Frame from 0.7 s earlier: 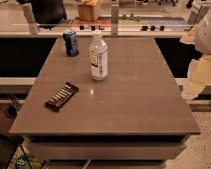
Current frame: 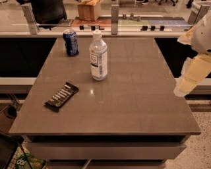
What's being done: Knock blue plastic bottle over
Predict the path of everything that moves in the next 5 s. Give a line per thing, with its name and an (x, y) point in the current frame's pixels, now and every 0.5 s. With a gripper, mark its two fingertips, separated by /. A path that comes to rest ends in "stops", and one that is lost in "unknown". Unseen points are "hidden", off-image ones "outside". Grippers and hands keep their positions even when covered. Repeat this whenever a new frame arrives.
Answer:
robot gripper with yellow fingers: (176, 94)/(178, 40) (156, 86)/(167, 39) (135, 79)/(156, 38) (119, 73)/(149, 37) (114, 70)/(147, 37) (108, 68)/(143, 37) (101, 67)/(133, 38) (94, 66)/(123, 40) (91, 64)/(115, 42) (90, 61)/(104, 47) (91, 58)/(97, 50)

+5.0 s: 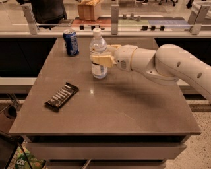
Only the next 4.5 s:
clear plastic bottle with white cap: (99, 56) (98, 56) (97, 55) (97, 53) (101, 55) (107, 60) (106, 64) (100, 68) (96, 69) (96, 68)
robot gripper with yellow fingers: (91, 58)/(97, 50) (90, 58)/(96, 49) (89, 57)/(95, 49) (88, 57)/(93, 48) (91, 59)/(96, 50) (97, 63)/(101, 54) (97, 68)/(100, 59) (91, 73)/(95, 64) (88, 75)/(91, 65) (88, 75)/(91, 64)

